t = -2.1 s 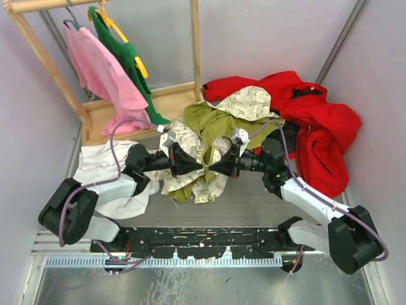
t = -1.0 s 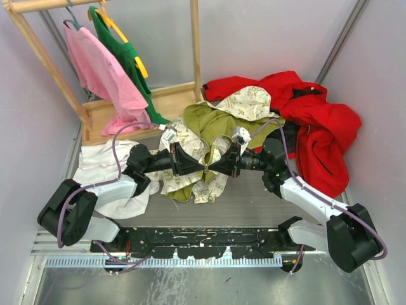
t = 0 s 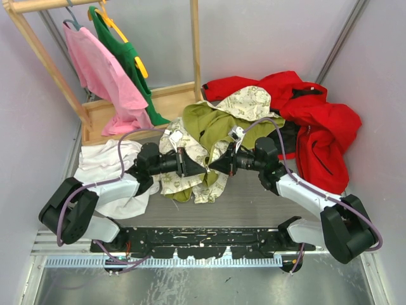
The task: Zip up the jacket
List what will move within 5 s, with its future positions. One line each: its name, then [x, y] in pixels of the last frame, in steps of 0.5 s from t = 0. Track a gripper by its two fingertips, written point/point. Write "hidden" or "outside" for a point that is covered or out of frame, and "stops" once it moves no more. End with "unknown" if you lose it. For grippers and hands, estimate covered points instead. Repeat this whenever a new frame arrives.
robot's left gripper: [206, 171]/[206, 171] [207, 173]/[207, 173] [208, 179]/[209, 179] [209, 180]/[209, 180] [208, 181]/[208, 181] [208, 181]/[208, 181] [208, 181]/[208, 181] [205, 183]/[205, 183] [204, 185]/[204, 185] [203, 185]/[203, 185] [202, 188]/[203, 188]
robot's right gripper: [209, 164]/[210, 164] [210, 164]/[211, 164] [214, 162]/[220, 152] [209, 187]/[213, 174] [212, 185]/[213, 177] [211, 182]/[212, 175] [210, 182]/[211, 177] [210, 181]/[210, 179] [208, 183]/[209, 180] [206, 183]/[206, 180] [205, 182]/[205, 179]

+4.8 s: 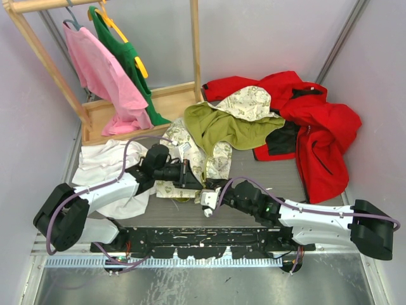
robot's left gripper: [202, 188]/[203, 188] [202, 189]/[202, 189] [200, 189]/[200, 189] [200, 190]/[201, 191] [200, 192]/[200, 192] [201, 191]/[201, 191] [193, 184]/[196, 185] [177, 180]/[183, 180] [180, 182]/[184, 180] [181, 177]/[185, 176] [180, 174]/[183, 173]
robot's right gripper: [205, 182]/[206, 179] [204, 184]/[204, 180] [203, 186]/[204, 179] [203, 187]/[204, 180] [203, 185]/[203, 185] [204, 181]/[204, 181] [197, 178]/[197, 178] [191, 175]/[191, 175] [186, 173]/[186, 173] stops

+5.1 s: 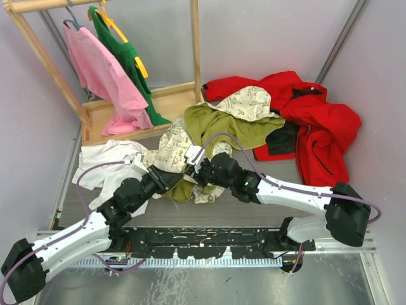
robot's left gripper: [180, 174]/[181, 173] [179, 173]/[182, 172] [180, 170]/[181, 170] [178, 174]/[179, 174] [173, 184]/[174, 184] [183, 177]/[186, 176] [191, 167]/[194, 166] [193, 165]/[194, 165] [188, 165]/[189, 165] [178, 174]/[179, 174] [179, 144]/[179, 143]
robot's right gripper: [186, 172]/[186, 172] [185, 173]/[185, 173] [186, 172]/[186, 172] [188, 172]/[188, 172] [207, 156]/[207, 156] [199, 164]/[199, 164] [197, 166]/[197, 166] [197, 164]/[198, 164] [196, 161]/[196, 161] [205, 157]/[205, 157] [224, 130]/[224, 130]

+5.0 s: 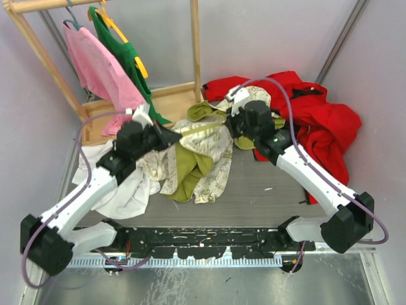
cream patterned jacket with olive lining: [205, 146] [202, 139] [213, 153] [213, 153] [212, 152] [211, 156] [210, 159] [208, 162] [203, 169] [198, 173] [200, 172]
robot's left gripper: [180, 135]/[180, 135] [176, 97]/[176, 97] [164, 165]/[165, 165] [154, 173]/[155, 173] [148, 174]/[152, 173] [168, 159]/[179, 159] [198, 154]/[208, 159] [204, 159]/[205, 159] [186, 161]/[186, 161] [170, 156]/[171, 157] [173, 158]/[174, 158]
robot's right gripper: [227, 123]/[227, 123] [237, 98]/[237, 98] [218, 157]/[218, 157] [229, 150]/[229, 150] [232, 147]/[232, 147] [215, 151]/[215, 151] [211, 154]/[211, 154] [213, 152]/[213, 152] [234, 138]/[234, 138] [250, 133]/[250, 133] [251, 139]/[251, 139]

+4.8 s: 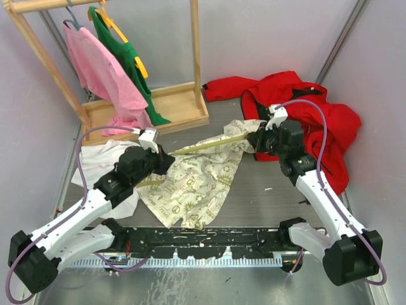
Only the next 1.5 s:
robot's left gripper: [172, 157]/[172, 157] [172, 163]/[179, 163] [146, 161]/[164, 154] [102, 154]/[125, 152]
robot's right gripper: [250, 137]/[250, 137] [250, 142]/[265, 144] [261, 141]/[281, 148] [284, 138]/[308, 145]

